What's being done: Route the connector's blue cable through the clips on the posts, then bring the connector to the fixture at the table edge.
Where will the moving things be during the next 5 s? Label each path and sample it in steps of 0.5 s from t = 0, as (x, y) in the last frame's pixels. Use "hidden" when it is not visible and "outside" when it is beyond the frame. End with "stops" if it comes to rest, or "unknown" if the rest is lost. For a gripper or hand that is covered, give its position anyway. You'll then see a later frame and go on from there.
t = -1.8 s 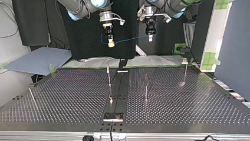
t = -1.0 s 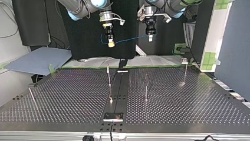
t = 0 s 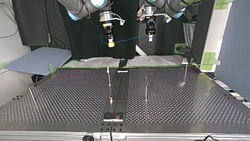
thin blue cable: (129, 39) (129, 39) (129, 39) (129, 39) (129, 39) (129, 39) (127, 40) (126, 39) (127, 45) (126, 51) (124, 56)
robot's left gripper: (151, 41) (151, 41) (151, 41) (151, 41) (150, 40) (150, 40) (150, 40) (150, 40) (149, 47) (151, 53) (147, 59)
robot's right gripper: (112, 45) (112, 45) (112, 45) (112, 45) (112, 45) (112, 45) (106, 46) (105, 43) (107, 48) (106, 58) (106, 66)

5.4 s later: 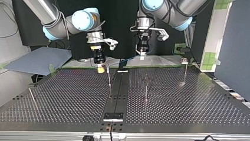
thin blue cable: (123, 61) (124, 63) (125, 65) (129, 68) (133, 71) (138, 73) (141, 75) (142, 75) (141, 74) (138, 76) (135, 79)
robot's left gripper: (142, 59) (138, 64) (138, 65) (148, 71) (157, 78) (167, 84) (175, 88) (186, 94) (180, 95) (177, 96) (176, 96)
robot's right gripper: (102, 69) (101, 73) (104, 74) (104, 73) (107, 74) (108, 74) (107, 76) (104, 79) (99, 81) (94, 86) (90, 87)

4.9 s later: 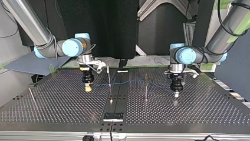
thin blue cable: (136, 80) (135, 76) (133, 78) (132, 80) (130, 81) (129, 82) stops
robot's left gripper: (177, 96) (173, 95) (169, 93) (161, 86) (159, 83) (155, 81) (154, 80) (151, 79) (149, 79) (148, 76) (148, 76)

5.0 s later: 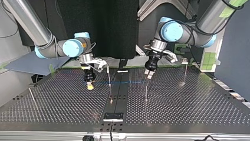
robot's left gripper: (148, 76) (148, 75) (148, 74) (145, 69) (142, 60) (134, 58) (133, 64) (137, 73) (135, 79) (134, 83) (134, 83)

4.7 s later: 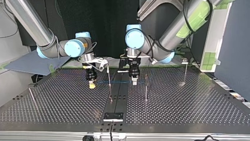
thin blue cable: (129, 82) (129, 82) (129, 82) (129, 81) (129, 80) (129, 76) (129, 71) (130, 66) (130, 63) stops
robot's left gripper: (134, 82) (135, 85) (135, 84) (135, 85) (136, 85) (131, 81) (130, 74) (127, 69) (126, 63) (124, 61) (123, 61)
robot's right gripper: (93, 84) (94, 84) (94, 84) (94, 84) (94, 84) (94, 81) (94, 75) (93, 72) (93, 65) (94, 59) (93, 59)

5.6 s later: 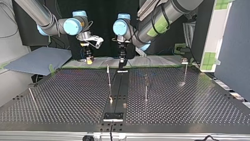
thin blue cable: (128, 63) (126, 65) (125, 66) (124, 68) (123, 69) (123, 70) stops
robot's left gripper: (122, 62) (119, 63) (118, 64) (116, 66) (116, 68) (117, 70) (117, 72) (117, 72) (118, 71) (117, 70) (115, 65)
robot's right gripper: (91, 61) (90, 61) (88, 62) (85, 63) (83, 64) (82, 64) (80, 65) stops

